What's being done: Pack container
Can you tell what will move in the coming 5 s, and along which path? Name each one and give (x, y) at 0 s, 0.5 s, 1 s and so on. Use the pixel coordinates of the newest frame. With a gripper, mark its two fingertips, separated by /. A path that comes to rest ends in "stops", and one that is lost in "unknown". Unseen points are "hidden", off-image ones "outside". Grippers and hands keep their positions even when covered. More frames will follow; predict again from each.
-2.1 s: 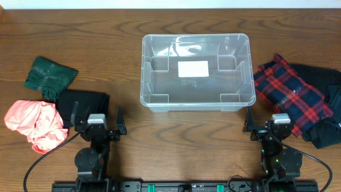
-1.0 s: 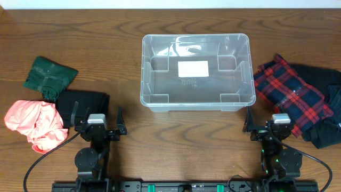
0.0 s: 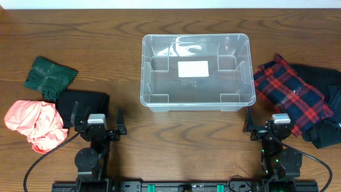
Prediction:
red plaid cloth: (292, 94) (292, 94) (292, 94) (292, 94) (292, 94) (292, 94) (292, 94) (292, 94) (291, 93) (291, 93) (292, 82)
robot's right gripper: (249, 108)/(279, 106) (249, 107)/(279, 106) (260, 103)/(292, 105) (280, 94)/(316, 99) (276, 106)/(309, 101) (273, 113)/(301, 103) (272, 114)/(299, 105) (280, 108)/(293, 105) (273, 110)/(295, 105) (281, 110)/(296, 106) (286, 105)/(288, 104)

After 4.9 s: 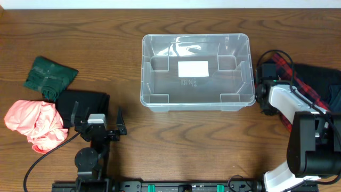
red plaid cloth: (290, 91) (282, 55) (231, 29) (213, 53) (196, 76) stops
dark blue cloth: (329, 118) (329, 118) (329, 118) (329, 118) (329, 118) (328, 118) (327, 118) (326, 117) (325, 116) (324, 115) (322, 116)
robot's right gripper: (287, 107)/(288, 107) (294, 73)/(296, 73) (232, 55)/(234, 53) (208, 82)/(217, 73) (246, 48)/(280, 37) (305, 96)/(338, 101) (289, 103)/(317, 103) (292, 109)/(319, 107) (296, 100)/(323, 102) (299, 100)/(314, 102) (304, 101)/(311, 102)

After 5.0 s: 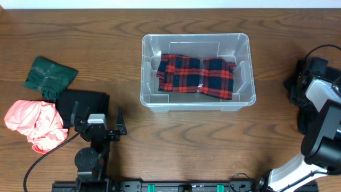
clear plastic bin: (197, 72) (197, 72) (197, 72) (197, 72) (197, 72) (197, 72) (197, 72) (199, 73) (203, 74) (205, 75) (205, 75)
large black garment: (316, 88) (284, 70) (246, 42) (225, 50) (204, 58) (191, 64) (190, 67) (193, 69) (196, 72) (199, 75) (199, 75)
dark blue cloth: (322, 116) (304, 109) hidden hidden hidden (288, 103) stops
robot's right gripper: (304, 101)/(311, 102) (296, 64)/(296, 64) (258, 41)/(258, 41) (213, 50)/(213, 50) (180, 90)/(181, 88) (197, 68)/(207, 59) (193, 45)/(200, 42) (177, 65)/(182, 62) (185, 69)/(193, 65) (207, 62)/(216, 59) (214, 97)/(223, 93)

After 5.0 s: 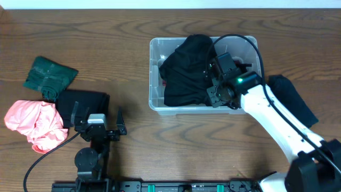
dark blue cloth: (288, 103) (288, 103) (288, 103) (288, 103) (288, 103) (288, 103) (288, 103) (288, 103) (288, 103) (288, 94) (225, 52)
robot's right gripper: (214, 97)/(223, 93) (214, 97)/(223, 94) (221, 50)/(235, 47) (196, 52)/(208, 49) (189, 65)/(200, 60) (246, 62)/(264, 61) (284, 106)/(309, 109) (270, 119)/(292, 115) (277, 112)/(289, 110) (287, 99)/(287, 99) (245, 58)/(246, 57)

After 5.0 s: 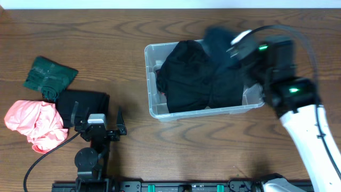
dark blue cloth: (225, 52) (220, 98) (220, 97) (220, 98) (221, 102) stops
robot's left gripper: (91, 104)/(121, 106) (91, 104)/(121, 106) (91, 104)/(121, 106) (91, 104)/(121, 106) (91, 104)/(121, 106) (91, 104)/(121, 106) (91, 104)/(121, 106) (90, 104)/(120, 105) (62, 104)/(94, 96) (22, 106)/(43, 85) (1, 121)/(13, 98)
robot's right gripper: (245, 58)/(246, 57) (229, 98)/(230, 98) (229, 94)/(236, 86) (229, 86)/(233, 81) (219, 108)/(223, 104) (219, 105)/(223, 101) (249, 63)/(282, 59) (274, 72)/(306, 79) stops

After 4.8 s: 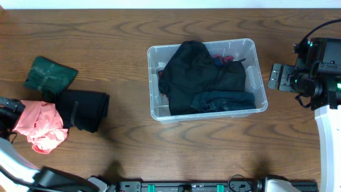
pink cloth: (38, 124) (38, 124) (37, 105) (36, 85) (101, 53) (177, 47) (232, 59) (233, 69) (234, 77) stops
robot's left gripper: outside/(13, 93) (8, 132)/(18, 109) (26, 119)/(28, 114) (17, 96)/(18, 95) (95, 39)/(96, 39) (198, 41)/(199, 41) (236, 53)/(237, 54) (245, 68)/(246, 68) (219, 58)/(237, 63) (81, 51)/(103, 39) (65, 111)/(76, 90)
robot's right gripper: (273, 75)/(305, 80) (273, 75)/(305, 80) (273, 76)/(305, 81) (273, 76)/(305, 81) (273, 76)/(305, 81) (273, 76)/(305, 81) (290, 79)/(321, 90) (305, 82)/(334, 98) stops

